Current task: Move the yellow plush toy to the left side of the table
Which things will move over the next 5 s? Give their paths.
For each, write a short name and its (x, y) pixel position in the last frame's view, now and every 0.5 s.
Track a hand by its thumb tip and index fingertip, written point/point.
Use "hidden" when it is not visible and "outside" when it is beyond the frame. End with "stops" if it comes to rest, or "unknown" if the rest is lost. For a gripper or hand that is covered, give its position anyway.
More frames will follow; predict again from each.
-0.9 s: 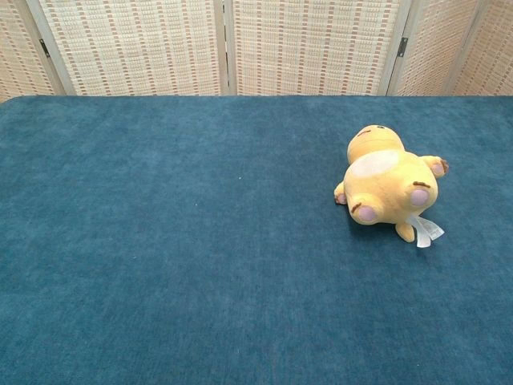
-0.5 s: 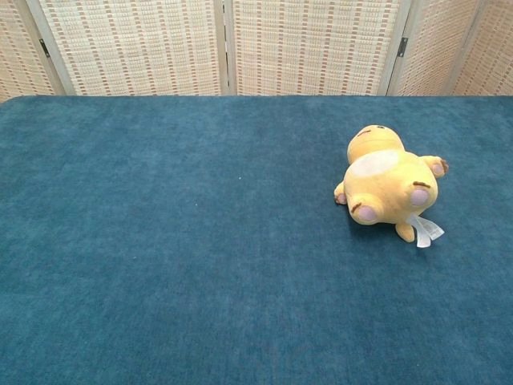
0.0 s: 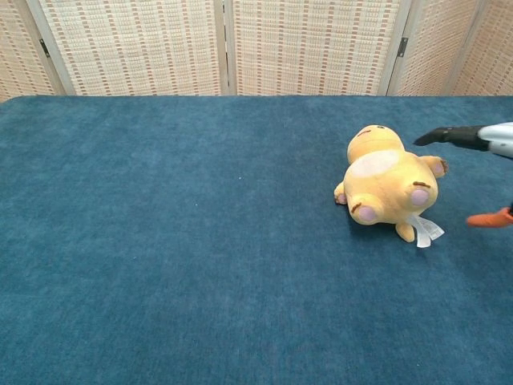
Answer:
yellow plush toy: (388, 179) (378, 180) (313, 168) (139, 229) (139, 241) (144, 243) (145, 243) (145, 243) (145, 243) (136, 253) (61, 228)
left robot hand: outside outside outside outside outside outside outside (69, 269)/(144, 165) (141, 286)/(214, 209) (131, 298)/(173, 260) (49, 269)/(90, 235)
right robot hand: (468, 221)/(415, 144) (393, 205)/(354, 160) (322, 187)/(289, 144) (152, 244)/(107, 201) (158, 275)/(99, 201) (227, 251)/(161, 157) outside outside outside outside outside

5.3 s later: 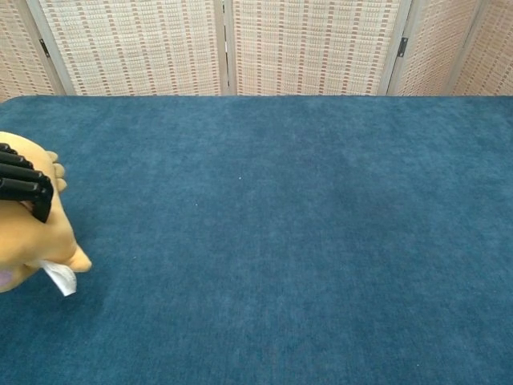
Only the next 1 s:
yellow plush toy: (16, 213) (0, 241) (27, 234)
left robot hand: (0, 253)/(41, 221) (0, 282)/(5, 250) (0, 272)/(5, 201)

